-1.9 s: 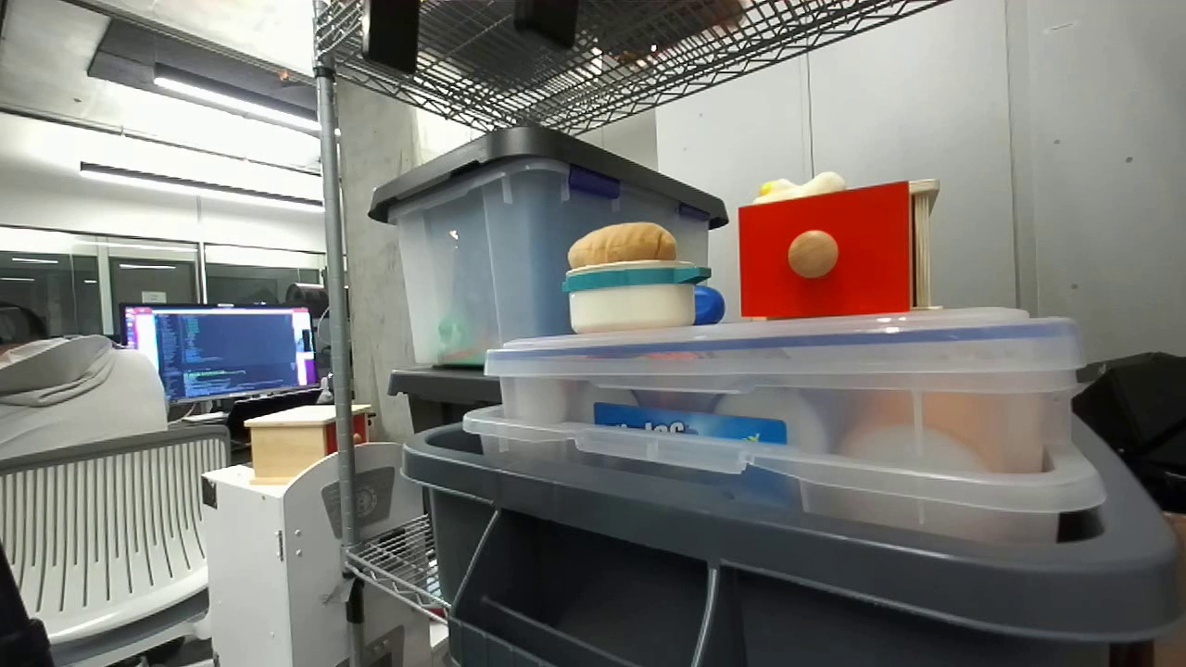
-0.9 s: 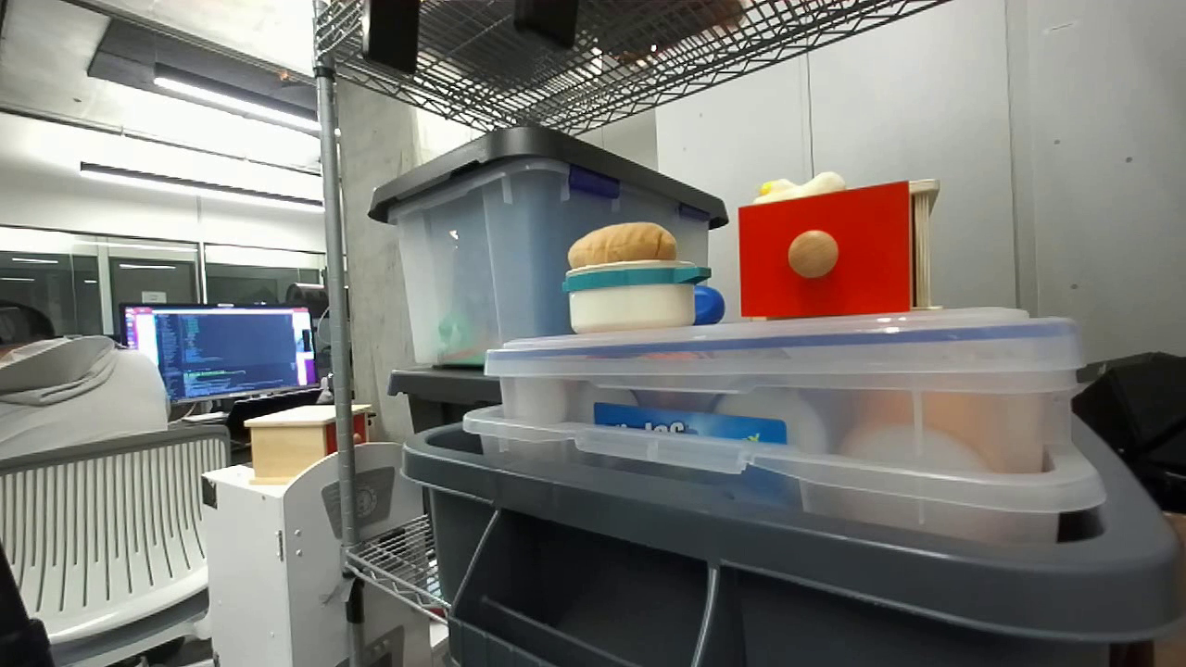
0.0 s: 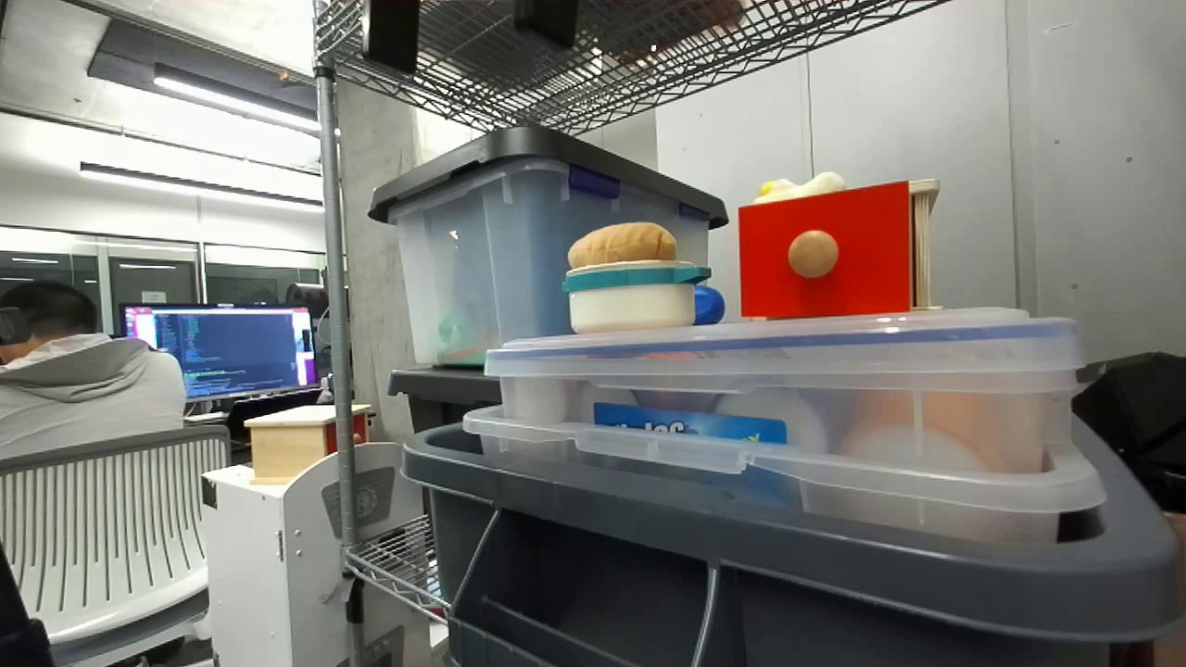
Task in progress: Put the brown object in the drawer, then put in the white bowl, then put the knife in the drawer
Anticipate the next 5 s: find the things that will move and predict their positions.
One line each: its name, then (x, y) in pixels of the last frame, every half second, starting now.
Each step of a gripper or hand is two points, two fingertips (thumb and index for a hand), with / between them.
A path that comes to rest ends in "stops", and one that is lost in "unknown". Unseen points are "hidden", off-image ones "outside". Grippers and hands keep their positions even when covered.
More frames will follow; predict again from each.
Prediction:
hand on the left: outside outside outside outside (66, 507)/(55, 524) outside outside outside outside outside (215, 398)/(204, 395)
gripper: (535, 41)/(392, 68) (535, 41)/(392, 68) (535, 41)/(392, 68) (535, 41)/(392, 68) (535, 41)/(392, 68) (535, 41)/(392, 68) (535, 41)/(392, 68) (535, 41)/(392, 68) (535, 41)/(392, 68) (535, 43)/(392, 70) (627, 60)/(465, 92)

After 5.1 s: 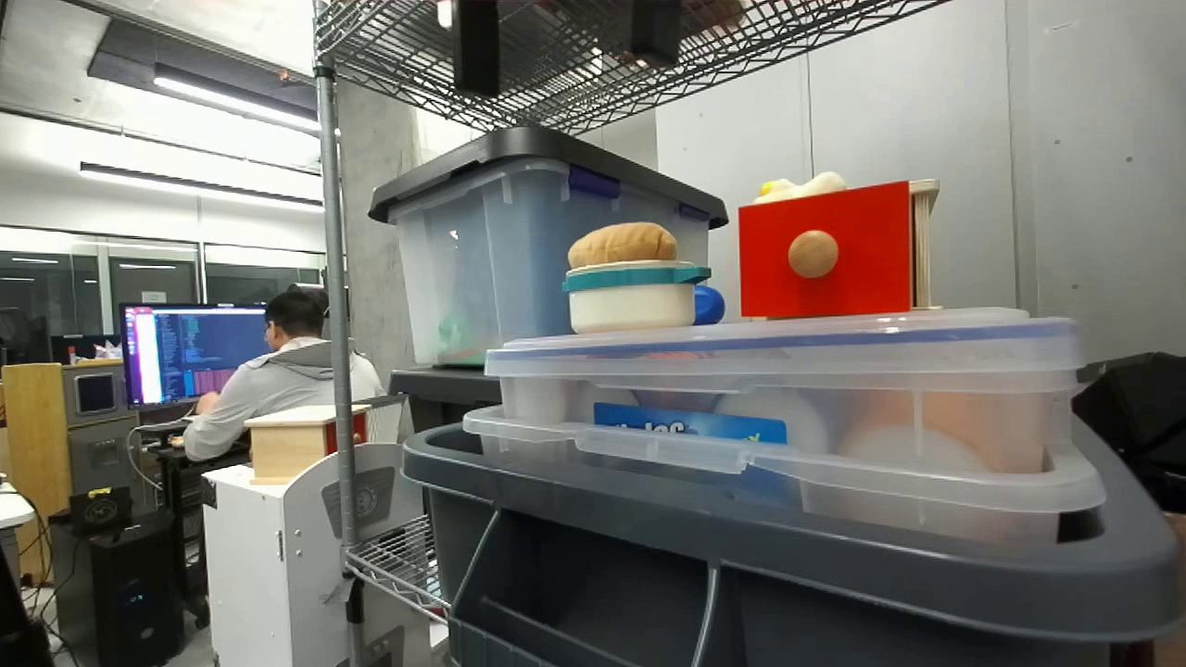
gripper: (649, 64)/(484, 96) (738, 73)/(567, 110) (820, 70)/(646, 118) (906, 95)/(735, 147) (893, 125)/(739, 169) (871, 123)/(735, 167) (896, 138)/(763, 180) (862, 144)/(740, 179) (855, 182)/(734, 207) (876, 177)/(750, 203) (857, 190)/(736, 211)

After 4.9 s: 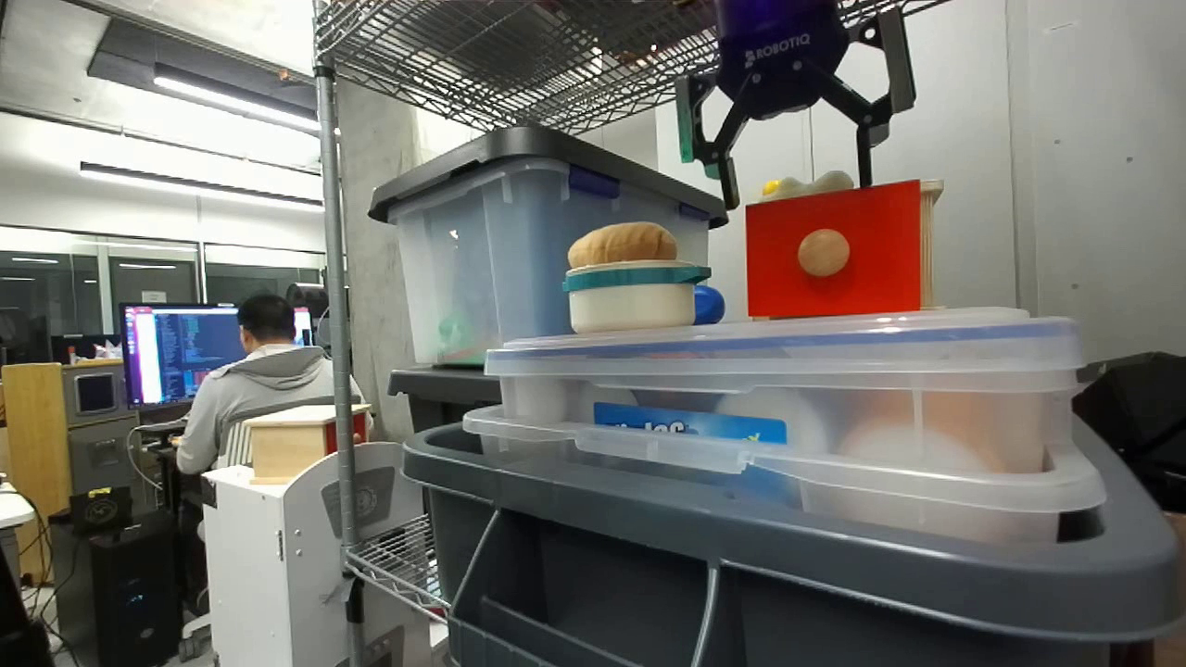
wooden drawer box with red front: (841, 250) (840, 252) (839, 252) (839, 252) (842, 253) (856, 254) (866, 252) (873, 249) (875, 248) (866, 248) (854, 249)
white and yellow toy knife: (808, 187) (808, 191) (808, 191) (808, 191) (809, 192) (800, 194) (795, 195) (795, 196) (795, 196) (787, 196) (785, 195)
gripper: (860, 187)/(738, 208) (857, 194)/(739, 214) (848, 191)/(734, 211) (846, 178)/(733, 199) (851, 194)/(741, 213) (836, 223)/(776, 232) (796, 237)/(778, 240) (808, 235)/(790, 238) (810, 235)/(792, 237) (801, 234)/(783, 237) (799, 235)/(775, 238)

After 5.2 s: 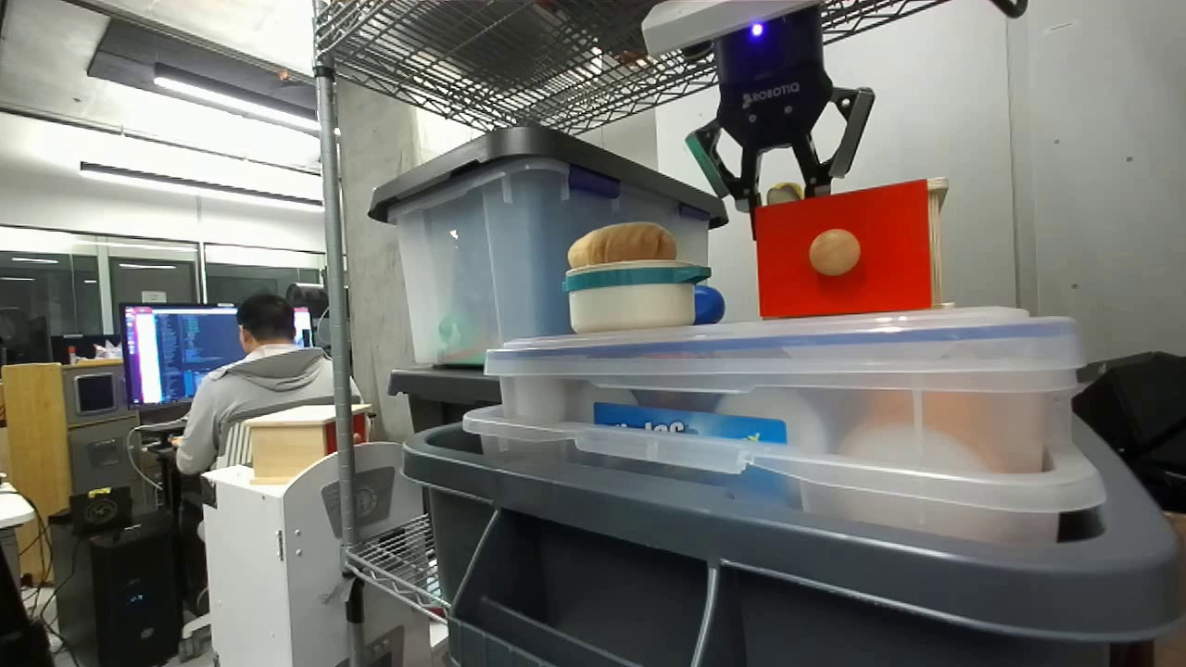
brown plush bread: (623, 248) (623, 248) (623, 248) (623, 248) (623, 248) (623, 248) (623, 248) (622, 249) (617, 252) (601, 255) (593, 258)
gripper: (810, 231)/(761, 238) (826, 210)/(728, 224) (827, 196)/(719, 212) (815, 169)/(708, 187) (804, 170)/(700, 189) (745, 170)/(647, 182) (682, 178)/(588, 185) (653, 226)/(562, 227) (650, 240)/(560, 240) (629, 248)/(579, 248) (601, 252)/(598, 252)

